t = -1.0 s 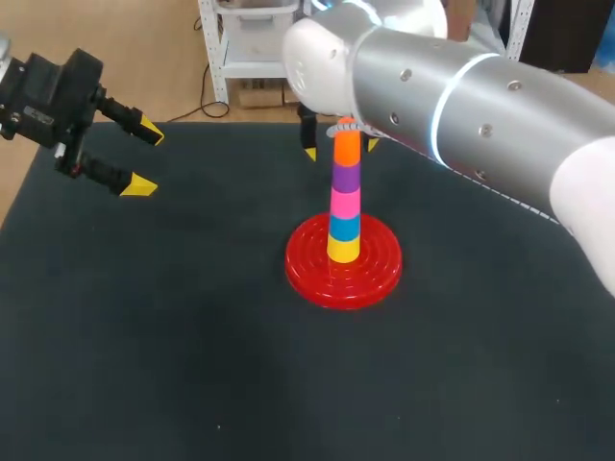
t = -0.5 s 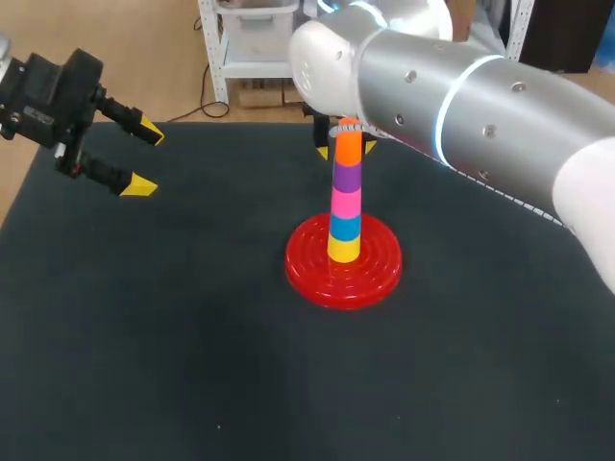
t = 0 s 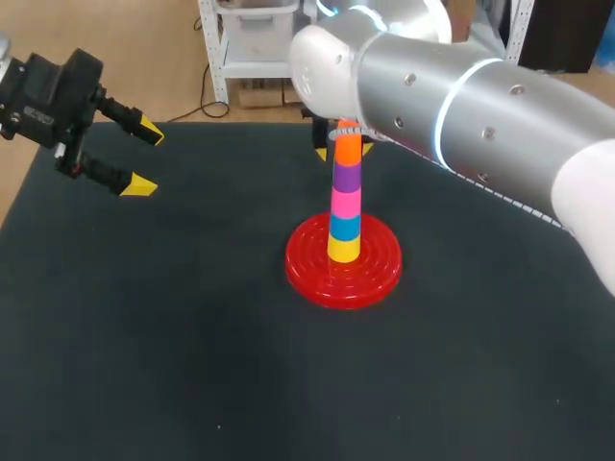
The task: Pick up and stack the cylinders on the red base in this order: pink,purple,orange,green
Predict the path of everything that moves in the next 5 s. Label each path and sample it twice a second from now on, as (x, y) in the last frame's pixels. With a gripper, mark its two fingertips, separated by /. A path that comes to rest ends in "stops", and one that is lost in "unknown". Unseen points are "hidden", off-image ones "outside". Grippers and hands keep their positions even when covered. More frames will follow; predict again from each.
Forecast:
robot's right gripper: (327, 158)/(361, 154) (328, 159)/(356, 155) (327, 161)/(351, 158) (327, 158)/(349, 155) (328, 159)/(349, 156) (335, 160)/(350, 158) (334, 162)/(347, 160) (320, 165)/(361, 159) (333, 164)/(348, 162) (333, 156)/(347, 154) (322, 118)/(337, 115)

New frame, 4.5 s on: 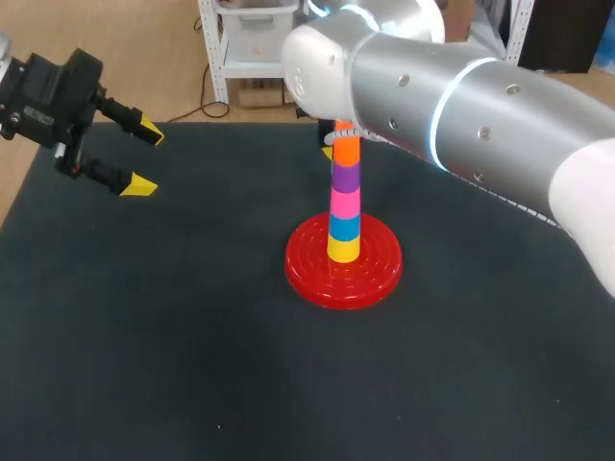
green cylinder: hidden hidden (313, 62) (320, 47) (355, 89) (378, 112) (380, 103) (362, 109) (357, 102) (353, 107) (350, 108)
robot's right gripper: (333, 156)/(347, 154) (322, 118)/(337, 115) (305, 57)/(322, 53) (313, 40)/(331, 36) (347, 83)/(366, 77) (371, 105)/(389, 99) (373, 96)/(392, 89) (355, 105)/(374, 97) (349, 97)/(369, 90) (345, 102)/(364, 96) (343, 103)/(362, 97)

